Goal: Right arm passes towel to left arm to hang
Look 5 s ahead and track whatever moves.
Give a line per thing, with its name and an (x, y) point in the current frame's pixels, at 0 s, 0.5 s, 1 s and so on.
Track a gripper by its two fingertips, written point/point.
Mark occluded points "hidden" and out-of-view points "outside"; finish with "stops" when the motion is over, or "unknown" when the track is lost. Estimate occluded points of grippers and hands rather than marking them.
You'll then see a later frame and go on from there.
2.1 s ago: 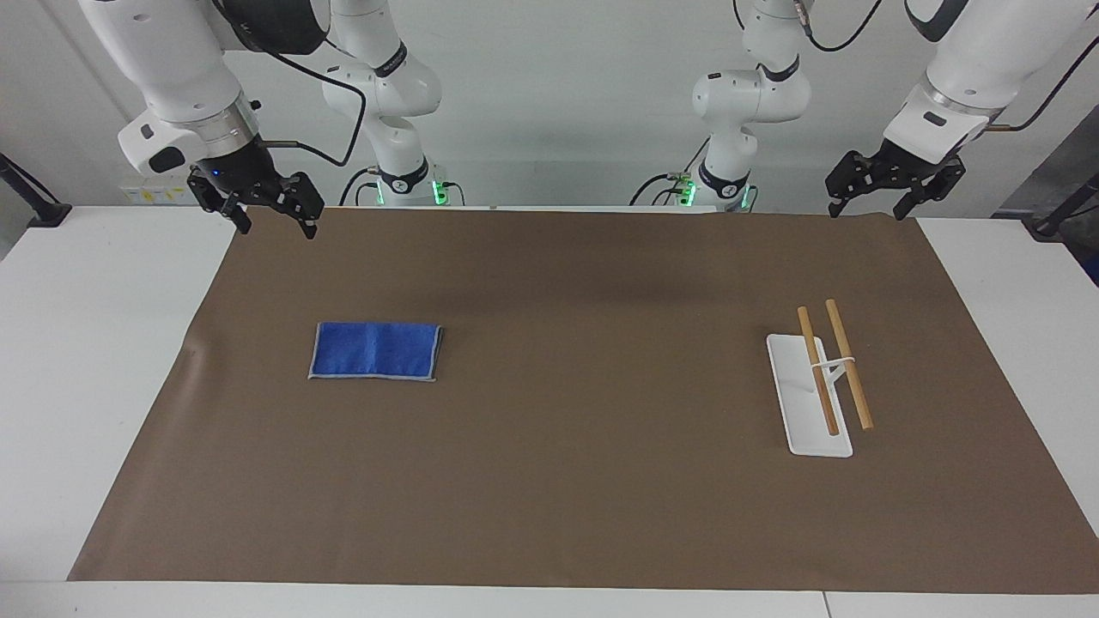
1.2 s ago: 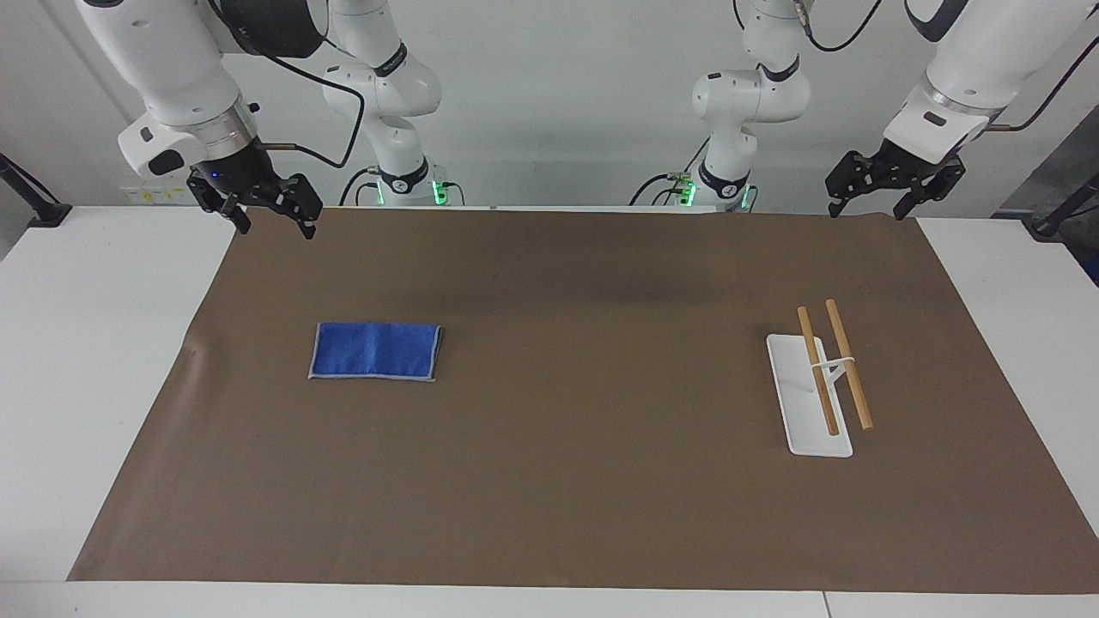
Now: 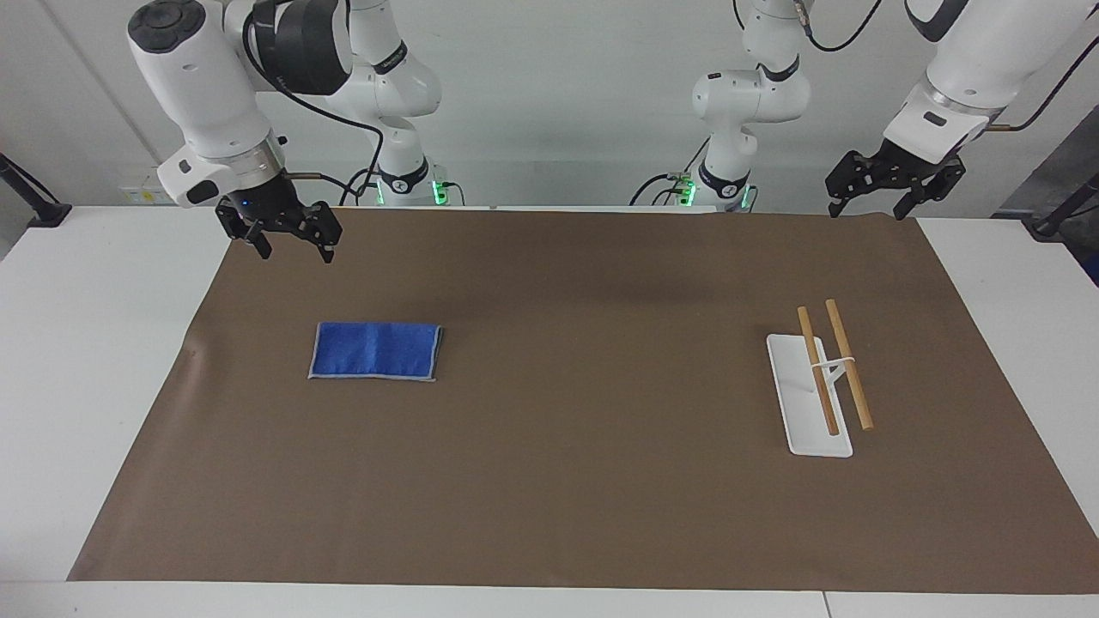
blue towel: (374, 350) (374, 350) (374, 350) (374, 350) (374, 350) (374, 350) (375, 351) (376, 354) (390, 363) (431, 362) (473, 335)
robot's right gripper: (269, 254)/(327, 258) (328, 321)/(380, 320) (352, 351)/(399, 350) (356, 358)/(402, 357) (354, 357)/(399, 356) (355, 356)/(400, 356) (361, 356)/(405, 355) (377, 359)/(392, 359) (389, 360)/(392, 359) (419, 354)/(422, 353) (455, 326)/(457, 325)

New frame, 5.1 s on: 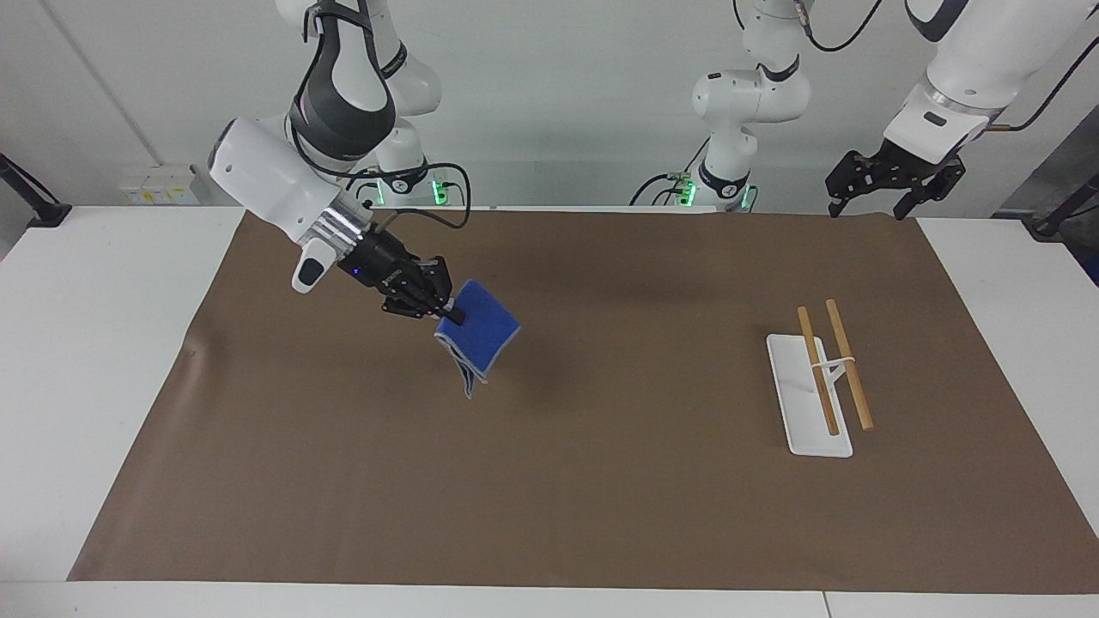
blue towel: (477, 331) (534, 297) (591, 264) (603, 259) (601, 263) (601, 263) (599, 263) (599, 265) (609, 277) (644, 301) (697, 331)
robot's left gripper: (836, 213)/(897, 214) (807, 219)/(865, 221) (756, 246)/(791, 246) (711, 249)/(726, 242) (652, 241)/(662, 234) (633, 251)/(639, 247) (607, 257)/(612, 255) (613, 268)/(613, 268) (618, 271)/(618, 271) (653, 291)/(653, 291) (705, 325)/(705, 325)
robot's right gripper: (459, 323)/(461, 322) (515, 289)/(516, 288) (566, 258)/(567, 256) (579, 252)/(579, 250) (578, 255)/(578, 254) (578, 255)/(578, 254) (577, 255)/(578, 254) (577, 256)/(577, 255) (568, 272)/(572, 254) (531, 302)/(554, 271) (454, 336)/(494, 314)

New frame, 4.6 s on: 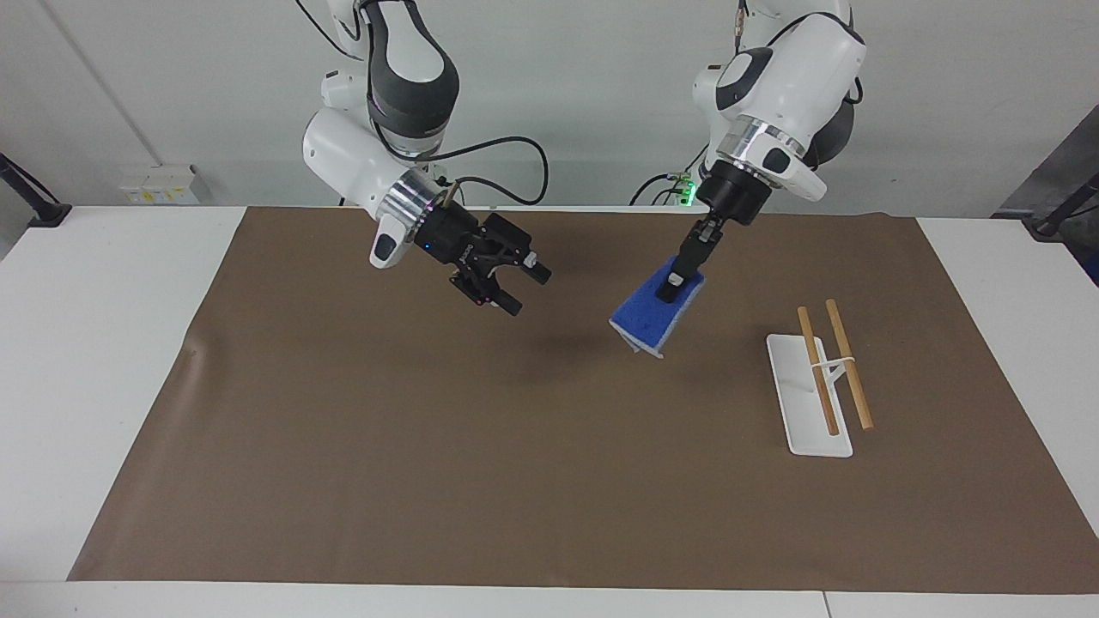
blue towel: (656, 309) (711, 338) (780, 359) (833, 369) (851, 369) (859, 369) (855, 369) (847, 370) (836, 374) (827, 377) (821, 378)
robot's left gripper: (666, 300)/(667, 300) (723, 331)/(723, 331) (794, 354)/(794, 354) (859, 366)/(858, 366) (910, 367)/(909, 367) (916, 366)/(915, 365) (921, 363)/(920, 362) (910, 362)/(909, 362) (919, 365)/(888, 354) (930, 356)/(881, 337) (922, 347)/(879, 323)
robot's right gripper: (518, 311)/(545, 281) (439, 340)/(483, 320) (393, 318)/(447, 305) (339, 271)/(397, 261) (304, 242)/(366, 236) (238, 223)/(301, 226) (254, 229)/(315, 231) stops

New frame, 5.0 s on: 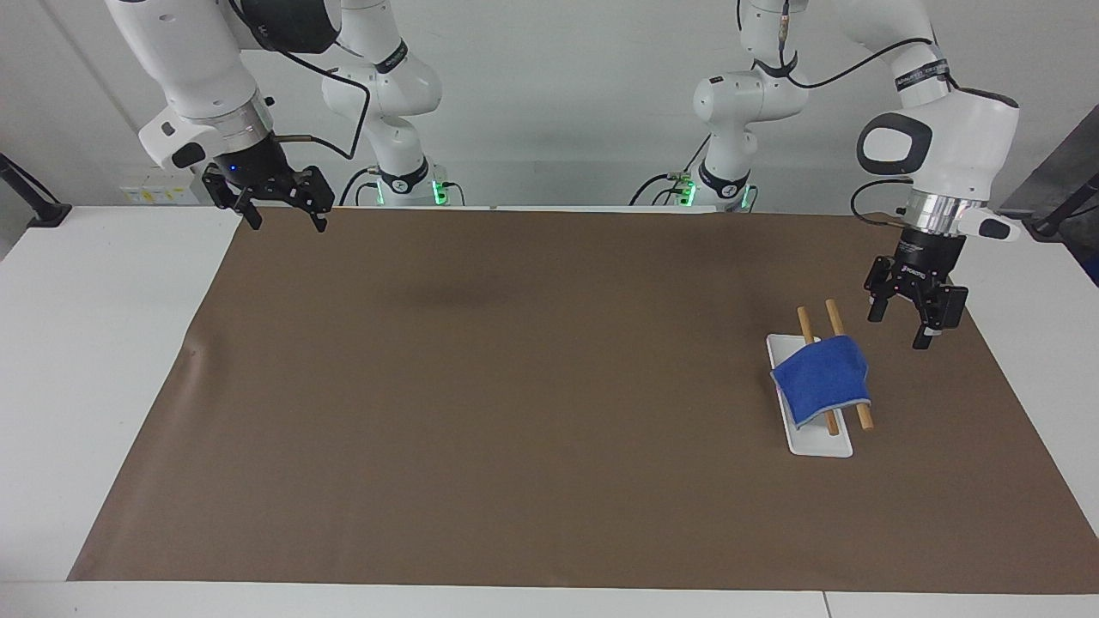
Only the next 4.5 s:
robot's left gripper: (922, 347)/(878, 323) (879, 343)/(862, 315) (801, 332)/(830, 319) (825, 290)/(878, 292) (863, 260)/(927, 261) (851, 233)/(915, 239) (840, 227)/(900, 233) (840, 224)/(902, 230) (843, 217)/(904, 220) (844, 217)/(906, 220)

